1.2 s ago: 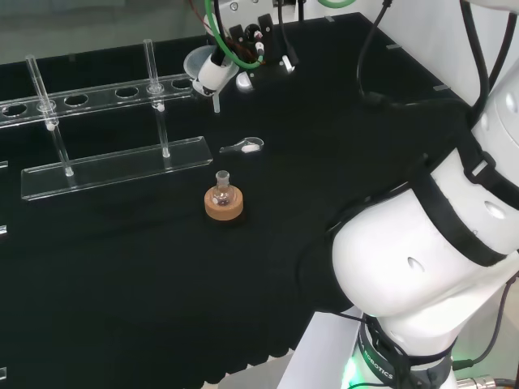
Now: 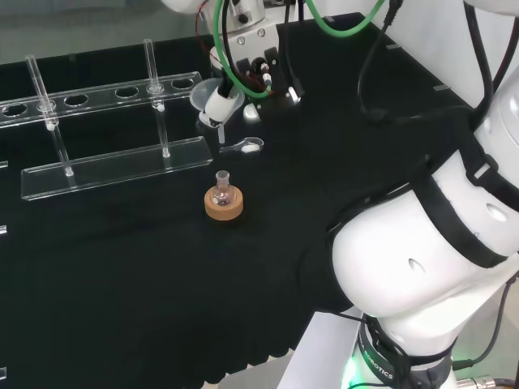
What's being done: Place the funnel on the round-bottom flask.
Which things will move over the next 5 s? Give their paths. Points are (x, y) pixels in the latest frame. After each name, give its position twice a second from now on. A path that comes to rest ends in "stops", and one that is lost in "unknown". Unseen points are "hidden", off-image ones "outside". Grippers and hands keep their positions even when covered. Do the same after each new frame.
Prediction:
translucent plastic funnel: (217, 103) (218, 117) (220, 130) (218, 136) (218, 140) (218, 144) (222, 150) (222, 153) stops
robot's hand: (222, 109) (218, 127) (222, 137) (223, 140) (222, 145) (222, 148) (225, 156) stops

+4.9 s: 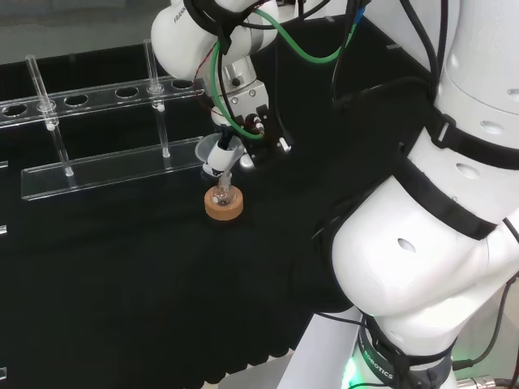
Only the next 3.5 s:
robot's hand: (224, 160) (223, 160) (217, 157) (216, 160) (220, 162) (224, 163) (220, 158) (212, 153)

